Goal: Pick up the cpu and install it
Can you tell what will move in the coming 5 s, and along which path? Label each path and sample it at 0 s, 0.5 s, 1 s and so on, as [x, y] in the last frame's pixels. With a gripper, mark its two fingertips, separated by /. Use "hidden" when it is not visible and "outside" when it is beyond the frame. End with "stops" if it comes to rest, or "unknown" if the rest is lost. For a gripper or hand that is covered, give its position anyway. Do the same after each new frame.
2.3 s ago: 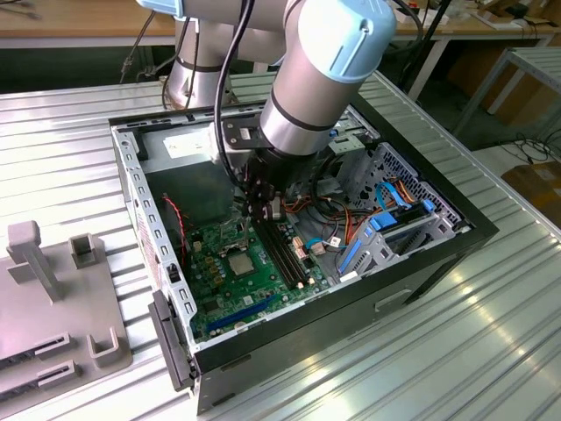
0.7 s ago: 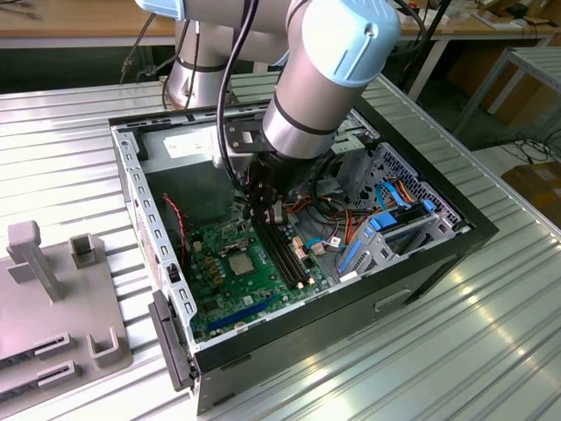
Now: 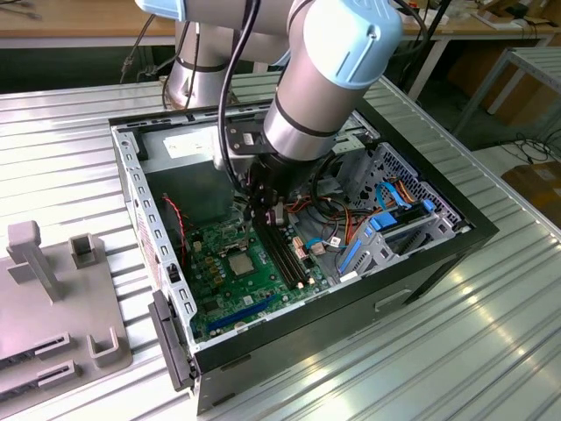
metal CPU socket load plate: [232, 236] [232, 237] [233, 241] [235, 248] [237, 255] [239, 262] stops
gripper: [251, 217]/[251, 218] [251, 218]/[252, 219] [252, 219]/[252, 220] [253, 220]/[253, 221] [253, 221]/[253, 221] [253, 221]/[253, 222] [253, 221]/[253, 222] [254, 221]/[254, 222] [261, 219]/[261, 220] [264, 215]/[264, 215] [261, 212]/[261, 213]

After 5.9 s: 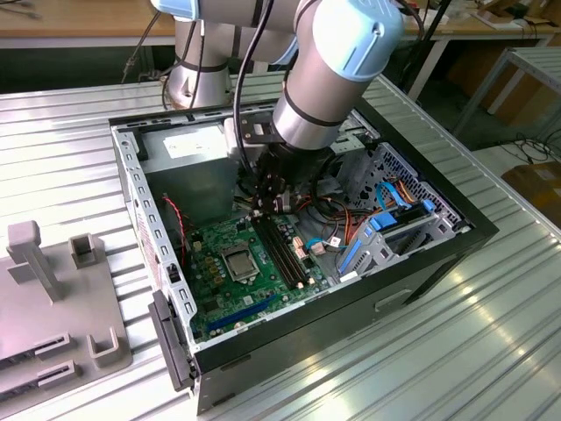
gripper: [257, 206]/[257, 206] [254, 205]/[254, 205] [250, 207]/[250, 207] [249, 207]/[249, 208] [250, 210]/[250, 210] [251, 211]/[251, 212] [251, 212]/[251, 213] [251, 214]/[251, 214] [251, 215]/[251, 216] [252, 219]/[252, 219] [254, 224]/[254, 224]

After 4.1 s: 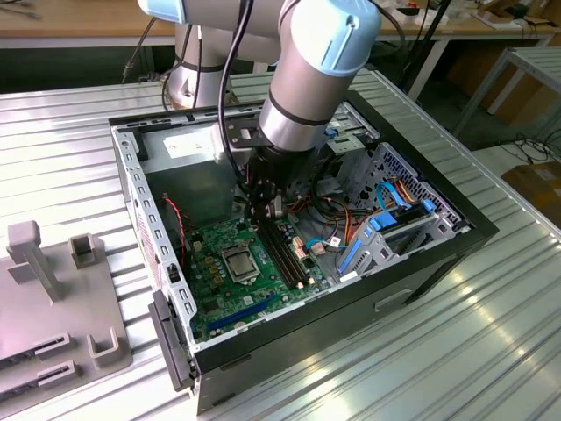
gripper: [251, 216]/[251, 216] [252, 220]/[252, 220] [254, 225]/[255, 225] [254, 227]/[255, 227] [255, 226]/[255, 226] [257, 223]/[257, 224] [255, 224]/[256, 224] [255, 224]/[256, 225] [257, 227]/[257, 227] stops

